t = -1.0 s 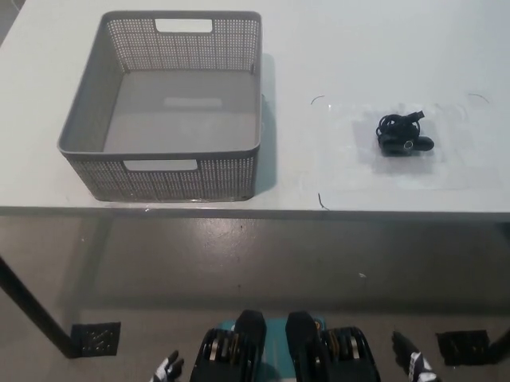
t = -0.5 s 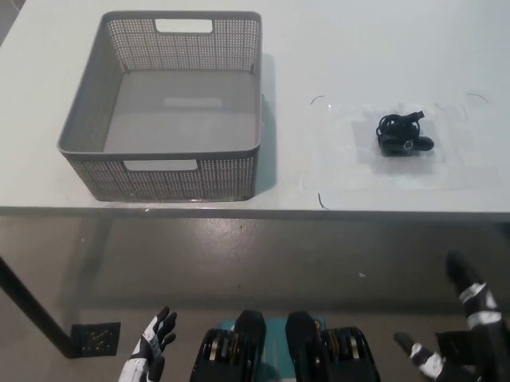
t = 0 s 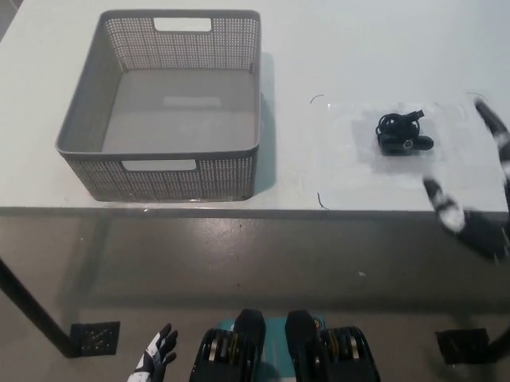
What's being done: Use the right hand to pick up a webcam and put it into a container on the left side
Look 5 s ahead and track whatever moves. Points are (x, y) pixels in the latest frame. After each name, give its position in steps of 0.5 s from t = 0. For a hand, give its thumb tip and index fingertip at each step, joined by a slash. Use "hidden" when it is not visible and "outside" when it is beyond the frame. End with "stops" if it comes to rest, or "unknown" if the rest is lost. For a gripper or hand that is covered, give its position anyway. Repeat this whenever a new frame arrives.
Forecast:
black webcam with coiled cable: (403, 135) (403, 135) (403, 135) (407, 135) (414, 133) (424, 123) (419, 86) (388, 17) hidden hidden (197, 29)
left robot hand: (161, 367)/(169, 325) (160, 380)/(168, 344) (158, 380)/(166, 356) (157, 380)/(164, 370) (157, 380)/(165, 371) (158, 380)/(166, 370) (159, 380)/(167, 365) (161, 380)/(169, 359) (167, 378)/(174, 342) (170, 363)/(177, 331) (176, 354)/(180, 323)
right robot hand: (426, 181)/(477, 101) (347, 80)/(387, 10) (347, 119)/(379, 67) (370, 145)/(397, 99) (390, 144)/(406, 107) (404, 127)/(412, 104) (397, 90)/(409, 67) (346, 15)/(360, 0) (249, 0)/(268, 0) (187, 5)/(201, 1) (180, 32)/(186, 5)

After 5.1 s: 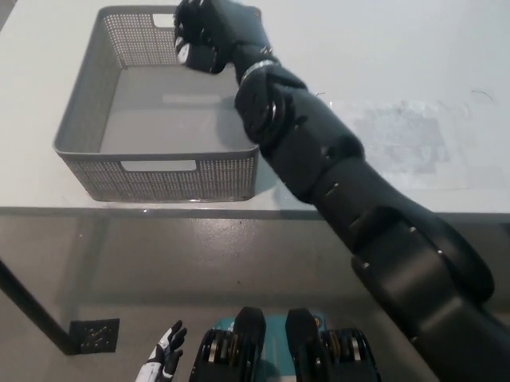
black webcam with coiled cable: (197, 29) (187, 54) (197, 62) (209, 82) (218, 131) (237, 106) stops
left robot hand: (178, 353)/(181, 322) (183, 329)/(185, 300) (186, 314)/(187, 286) (188, 305)/(189, 276) (190, 300)/(192, 272) (193, 297)/(195, 269) (194, 296)/(195, 269) (192, 291)/(193, 264) (184, 265)/(186, 235) (178, 257)/(183, 220) (178, 258)/(183, 223)
right robot hand: (178, 37)/(182, 6) (169, 64)/(175, 30) (180, 72)/(185, 38) (189, 87)/(196, 50) (178, 107)/(198, 50) (194, 69)/(223, 21) (268, 9)/(314, 0) (349, 85)/(406, 41) (413, 294)/(461, 215) (380, 321)/(418, 250) (365, 311)/(399, 242)

